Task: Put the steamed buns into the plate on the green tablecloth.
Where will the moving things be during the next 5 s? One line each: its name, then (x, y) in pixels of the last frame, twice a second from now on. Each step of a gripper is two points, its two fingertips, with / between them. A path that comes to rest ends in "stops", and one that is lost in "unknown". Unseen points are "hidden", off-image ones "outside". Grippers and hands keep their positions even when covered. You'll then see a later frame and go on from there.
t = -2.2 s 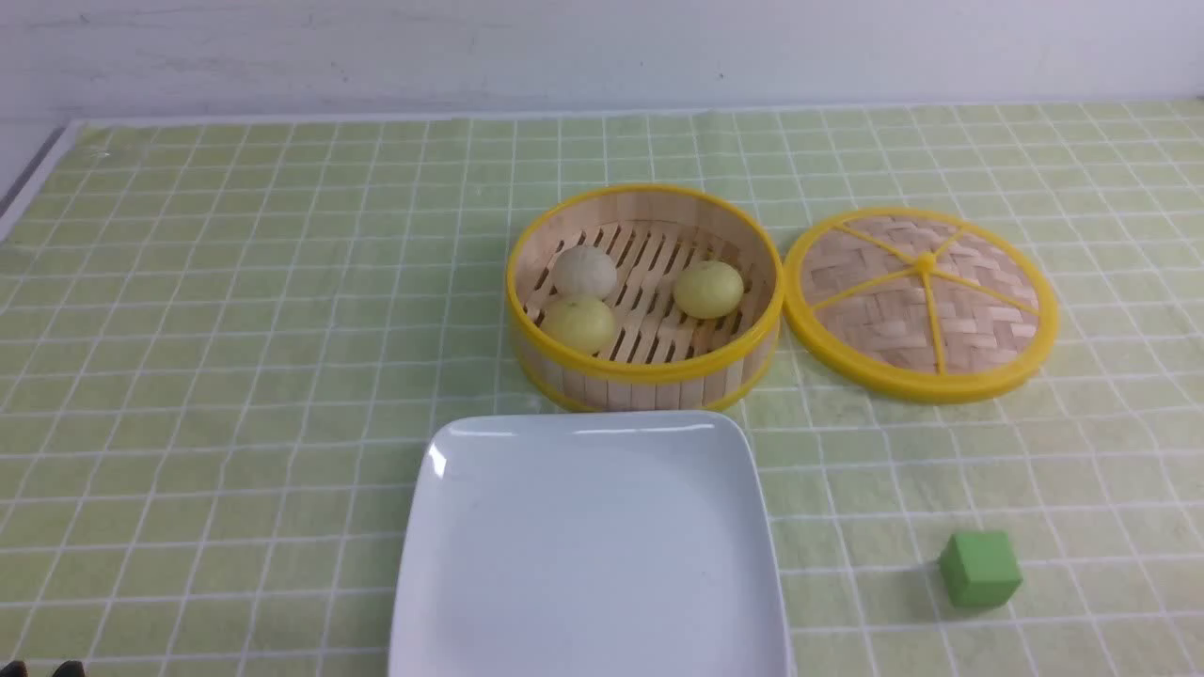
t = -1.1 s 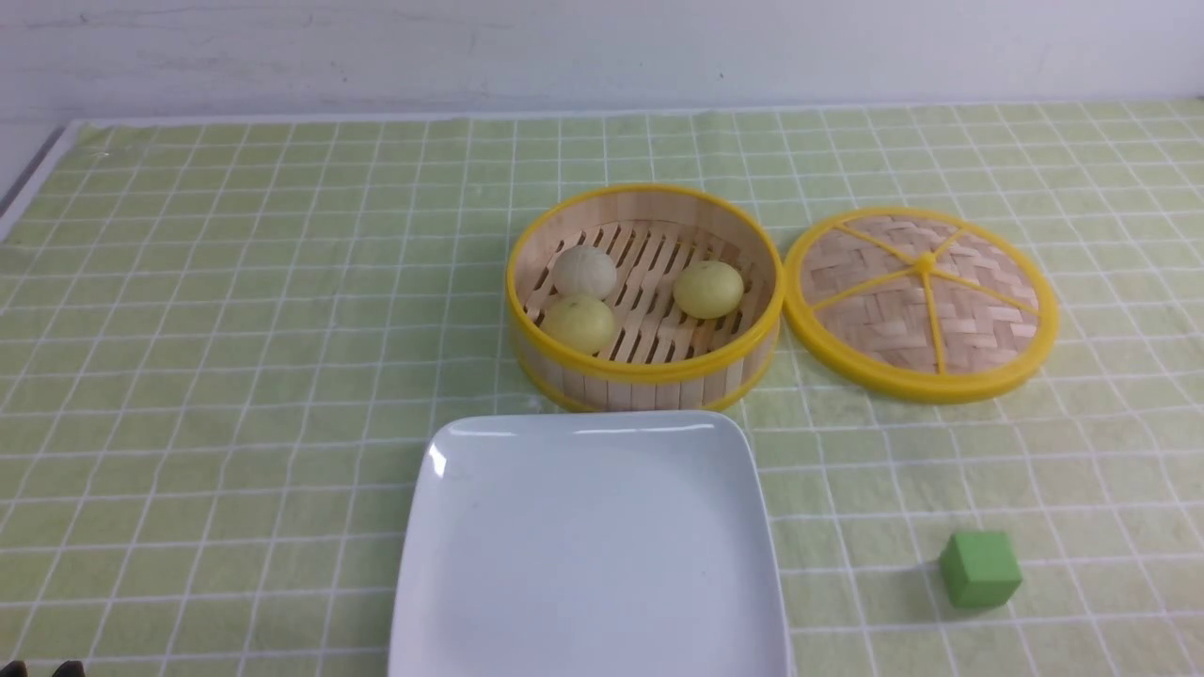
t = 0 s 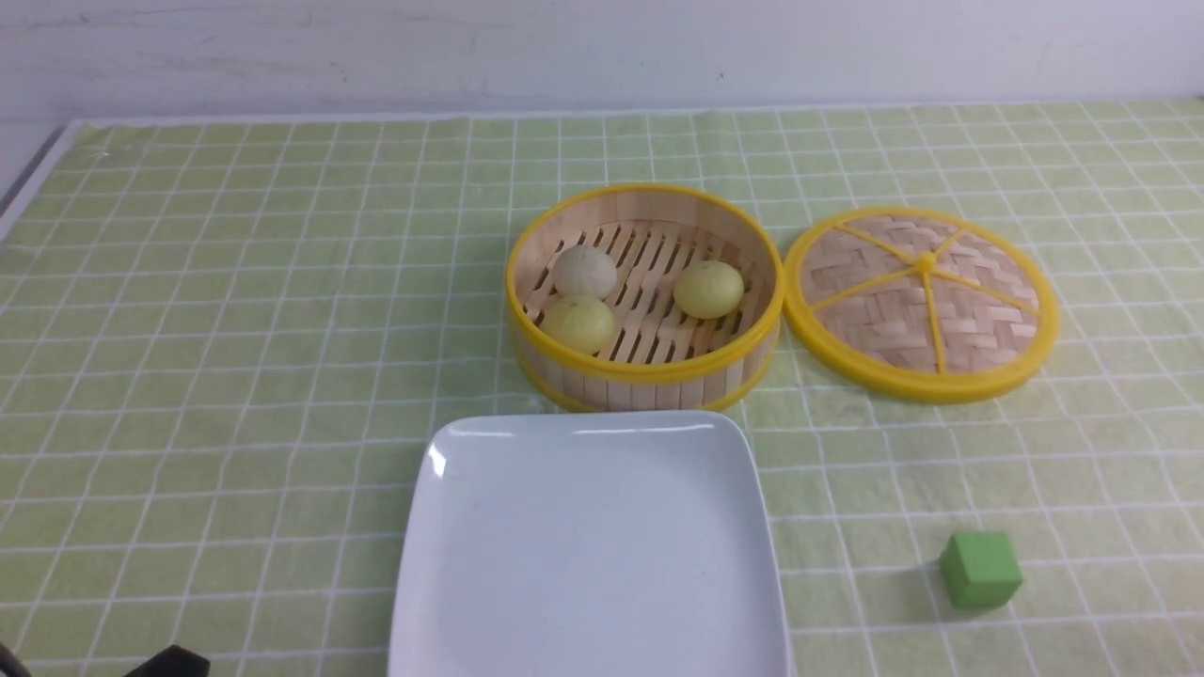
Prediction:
yellow steamed bun: (709, 290) (709, 290) (709, 290) (709, 290) (709, 284) (672, 481) (661, 535) stops
yellow steamed bun: (578, 325) (578, 325) (578, 325) (578, 325) (578, 325) (578, 325) (578, 325) (578, 325) (578, 325) (576, 324) (571, 365)
robot's left gripper: outside/(184, 667) (99, 610)/(99, 610) outside outside (174, 656)/(205, 644) (175, 637)/(208, 623) (178, 622)/(213, 607) (319, 521)/(320, 521) (571, 322)/(600, 316) (557, 296)/(605, 302) (564, 230)/(567, 230)
robot's right gripper: outside outside (918, 509)/(923, 508) (718, 284)/(763, 274) (709, 284)/(712, 283) (659, 509)/(665, 504) (671, 461)/(728, 416) (1064, 399)/(1065, 399) (1190, 605)/(1191, 605) (1172, 590)/(1175, 589) (1153, 573)/(1156, 572)

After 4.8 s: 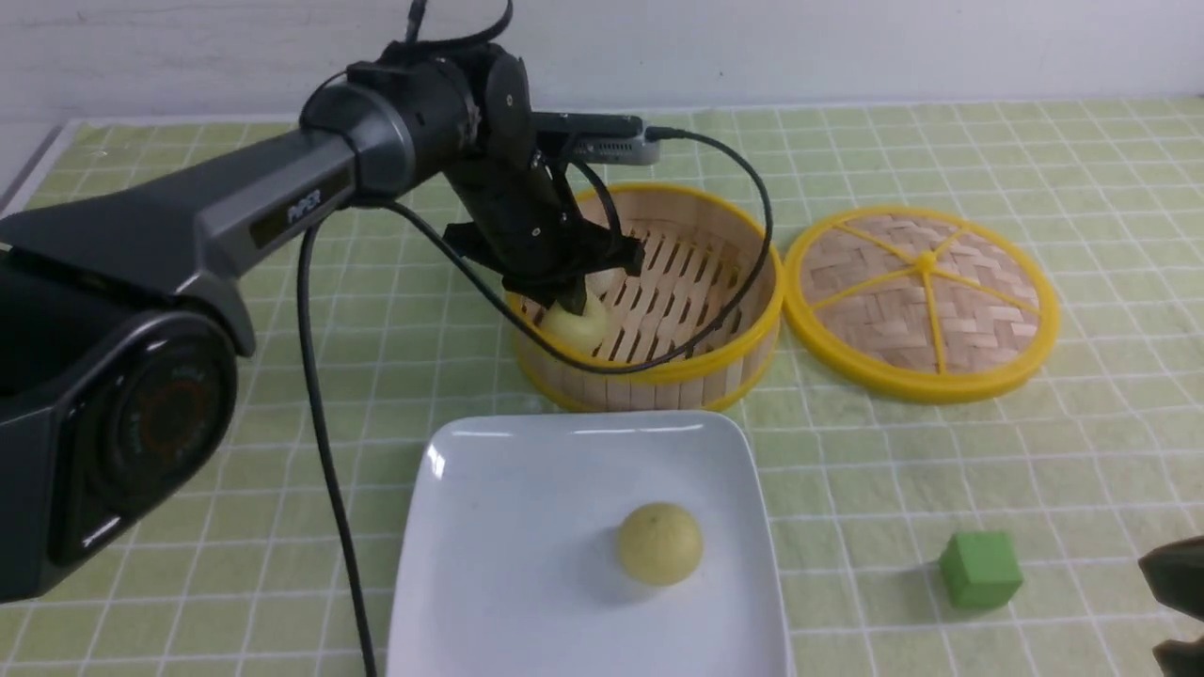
yellow steamed bun: (574, 323) (567, 428) (560, 532) (556, 573) stops
white steamed bun: (583, 275) (583, 275) (583, 275) (585, 275) (589, 276) (593, 276) (561, 353) (571, 460) (559, 479) stops
robot's left gripper: (571, 310)/(581, 311) (518, 160)/(521, 160) (550, 536)/(576, 538) (537, 343)/(560, 344) (560, 236)/(596, 234) (596, 259)/(600, 259) (537, 166)/(542, 166) (567, 464)/(580, 465) (551, 435)/(625, 434) (549, 425)/(625, 424) (552, 409)/(620, 410)
robot's right gripper: (1155, 575)/(1158, 574) (1157, 566)/(1161, 564) (1158, 561)/(1163, 558) (1144, 556)/(1152, 551) (1138, 560)/(1149, 554) (1127, 582)/(1140, 574) (1124, 582)/(1141, 572) (1143, 577)/(1162, 567) outside outside outside

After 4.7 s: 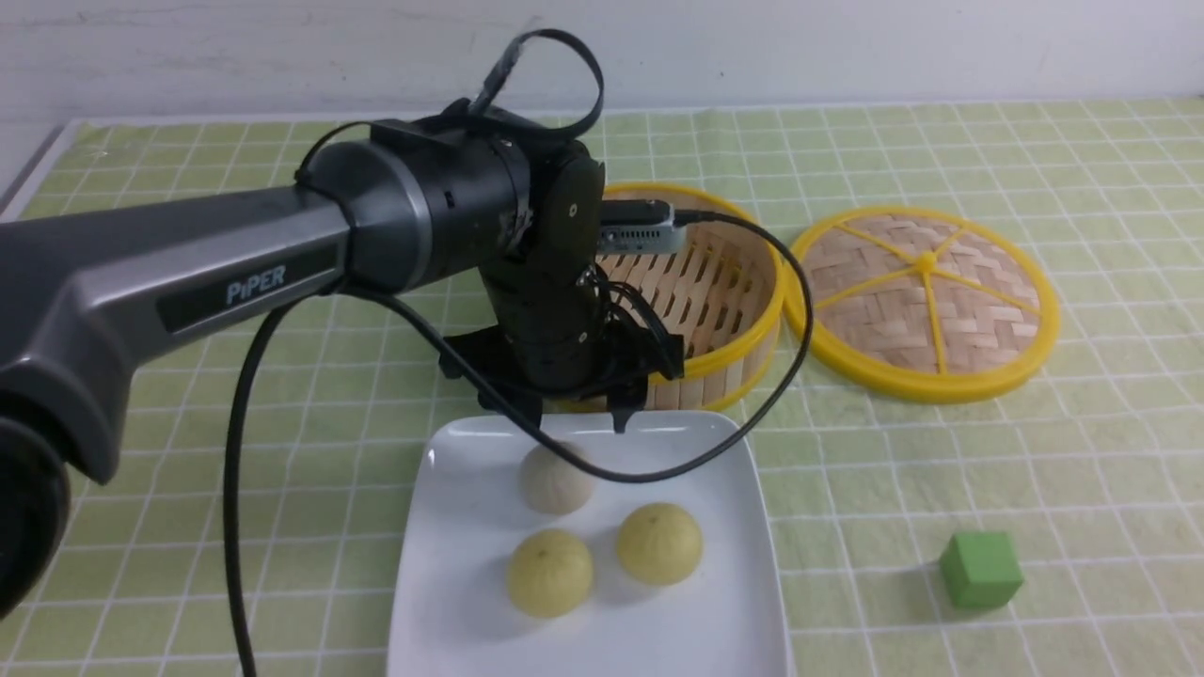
robot's left gripper: (544, 419)/(619, 420) (562, 386)/(578, 387) (443, 239)/(444, 239) (266, 114)/(268, 114) (153, 33)/(158, 34) (54, 138)/(60, 139) (114, 459)/(117, 458) (166, 585)/(172, 585) (56, 668)/(67, 667) outside outside

